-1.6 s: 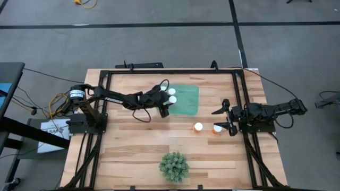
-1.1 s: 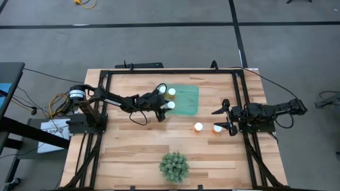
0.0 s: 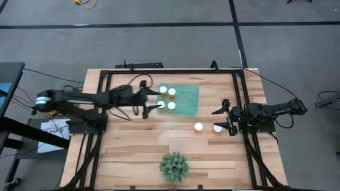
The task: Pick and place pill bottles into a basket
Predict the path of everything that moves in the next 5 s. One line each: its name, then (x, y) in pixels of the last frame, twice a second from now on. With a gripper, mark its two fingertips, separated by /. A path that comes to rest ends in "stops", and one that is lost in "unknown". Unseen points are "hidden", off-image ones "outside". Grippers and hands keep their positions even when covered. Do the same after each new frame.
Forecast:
robot's left gripper: (161, 94)/(162, 104) (135, 98)/(134, 110) (123, 98)/(122, 110) (120, 105)/(118, 117) (123, 108)/(121, 120) (130, 114)/(127, 125) (129, 114)/(127, 125) (130, 116)/(128, 126) (132, 118)/(130, 128) stops

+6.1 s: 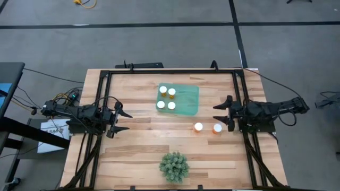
amber pill bottle with white cap: (217, 129) (217, 129) (217, 129) hidden hidden hidden hidden hidden hidden (191, 92) (185, 92)
robot's right gripper: (213, 117)/(213, 108) (218, 123)/(219, 115) (222, 132)/(222, 123) (221, 131)/(221, 120) (219, 135)/(218, 122) (217, 135)/(216, 124) (217, 133)/(216, 126) (213, 129)/(212, 122) (201, 109)/(201, 101) (192, 96)/(192, 89) (182, 94)/(183, 88)

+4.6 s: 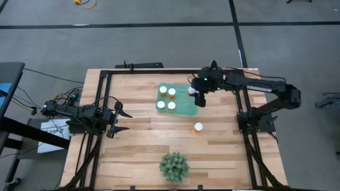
amber pill bottle with white cap: (191, 92) (184, 92) (183, 97) stops
robot's right gripper: (190, 95)/(190, 88) (181, 94)/(182, 89) (182, 96)/(182, 89) (187, 93)/(187, 85) (203, 117)/(201, 108) (205, 126)/(204, 118) (201, 123)/(200, 115) (201, 120)/(201, 118) (202, 125)/(200, 118) (200, 126)/(198, 116) (203, 127)/(200, 116)

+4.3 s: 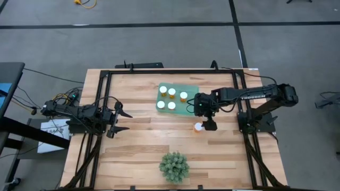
amber pill bottle with white cap: (198, 128) (198, 128) (198, 128) (198, 128) (198, 127) (193, 121) (192, 115) (191, 110) (189, 107) stops
robot's right gripper: (202, 126)/(199, 116) (201, 122)/(199, 111) (202, 130)/(198, 118) (200, 131)/(197, 121) (199, 129)/(197, 123) (193, 114)/(192, 106) (192, 106)/(191, 99) (190, 110)/(189, 103) (190, 109)/(189, 101) (194, 110)/(192, 101) (206, 118)/(205, 107)

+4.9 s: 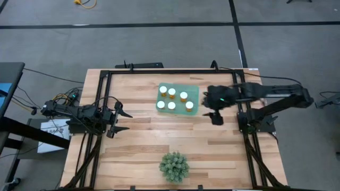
robot's right gripper: (203, 115)/(202, 105) (212, 128)/(209, 118) (221, 129)/(217, 119) (227, 132)/(221, 122) (229, 135)/(223, 125) (223, 136)/(218, 126) (216, 126)/(213, 115) (212, 122)/(211, 113) stops

